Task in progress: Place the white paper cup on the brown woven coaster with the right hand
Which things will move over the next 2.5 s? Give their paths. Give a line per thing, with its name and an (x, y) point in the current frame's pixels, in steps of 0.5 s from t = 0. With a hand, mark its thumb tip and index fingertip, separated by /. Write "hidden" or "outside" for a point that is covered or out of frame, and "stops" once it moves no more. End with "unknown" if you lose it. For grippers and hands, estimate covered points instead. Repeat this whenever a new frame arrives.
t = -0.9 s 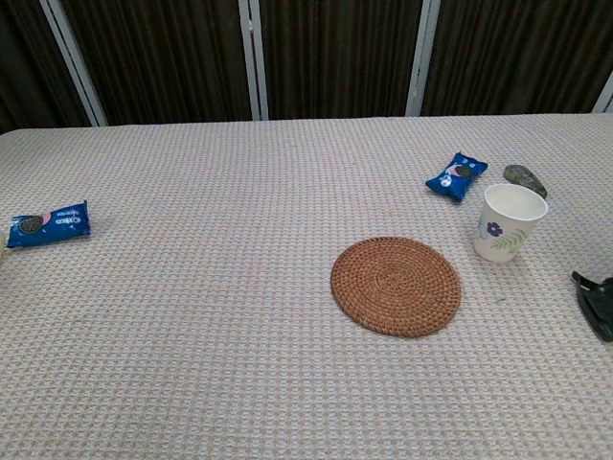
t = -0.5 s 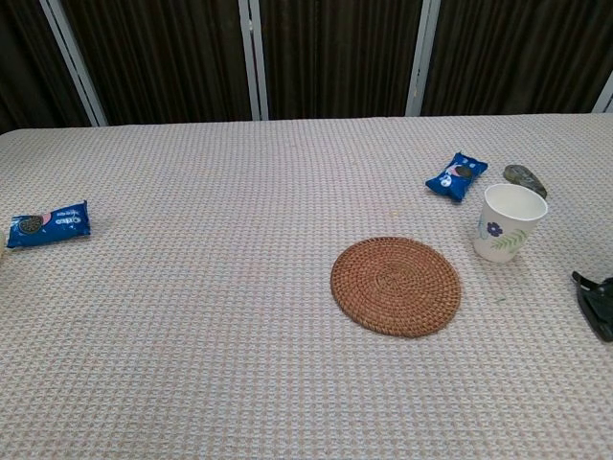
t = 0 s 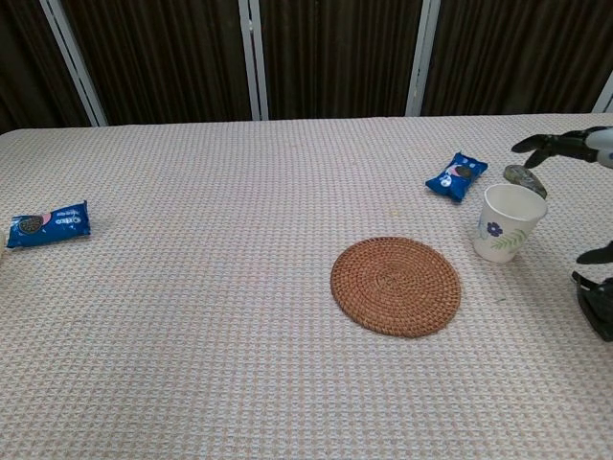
white floral paper cup: (509, 222) (512, 223) (501, 223) (451, 226) (418, 238) (402, 245)
right robot hand: (578, 260)/(512, 149) (524, 241)/(481, 170) (504, 231)/(472, 185) (454, 234)/(420, 187) (423, 250)/(382, 195) (439, 258)/(379, 164)

